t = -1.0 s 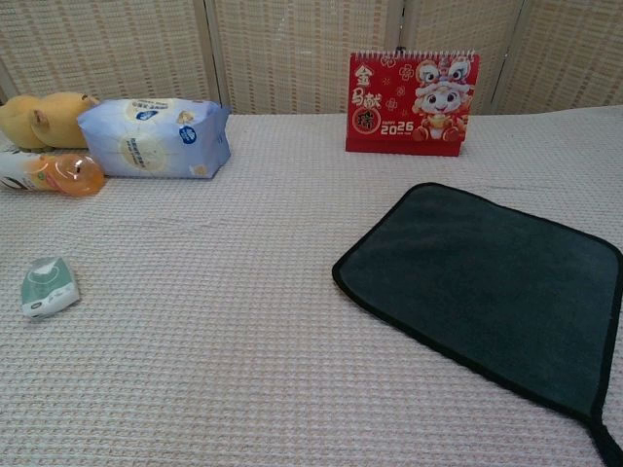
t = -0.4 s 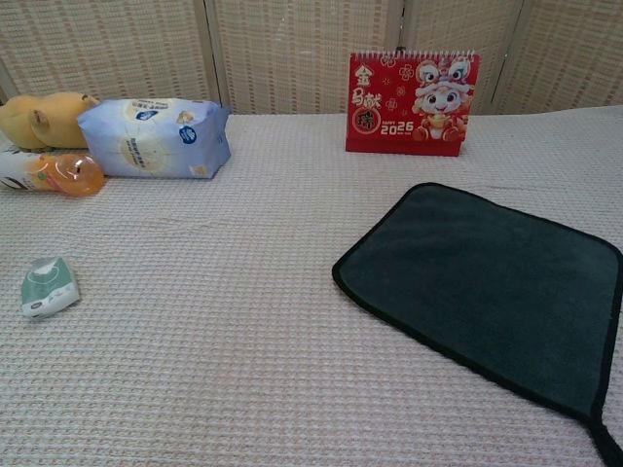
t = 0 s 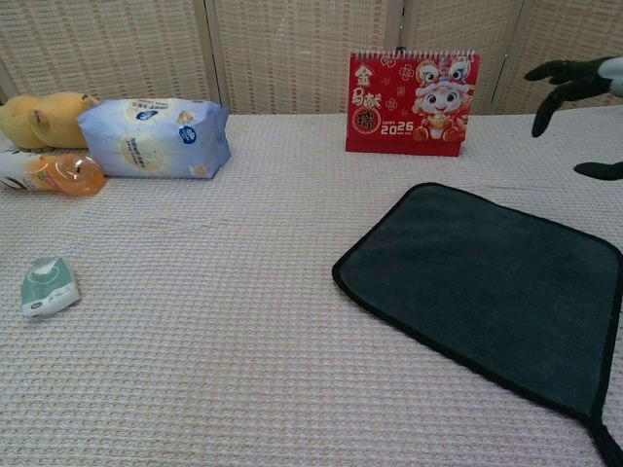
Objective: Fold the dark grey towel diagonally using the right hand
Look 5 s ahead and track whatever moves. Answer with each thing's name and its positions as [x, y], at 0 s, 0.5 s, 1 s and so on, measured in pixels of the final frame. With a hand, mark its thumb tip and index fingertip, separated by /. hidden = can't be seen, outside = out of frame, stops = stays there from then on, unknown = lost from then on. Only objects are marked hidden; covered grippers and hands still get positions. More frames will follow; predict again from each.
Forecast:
dark grey and yellow towel: [494, 286] [494, 286] [494, 286] [494, 286] [494, 286] [496, 287] [505, 292] [531, 305] [543, 308] stops
five-fingered robot hand: [575, 169]/[535, 134] [445, 191]/[417, 171] [400, 221]/[379, 204] [380, 236]/[363, 223] [392, 234]/[377, 221] [406, 233]/[401, 225] [448, 237]/[443, 228] [546, 282]/[539, 270] [612, 319]/[604, 306] [621, 325]/[617, 306] [621, 326]/[619, 298]

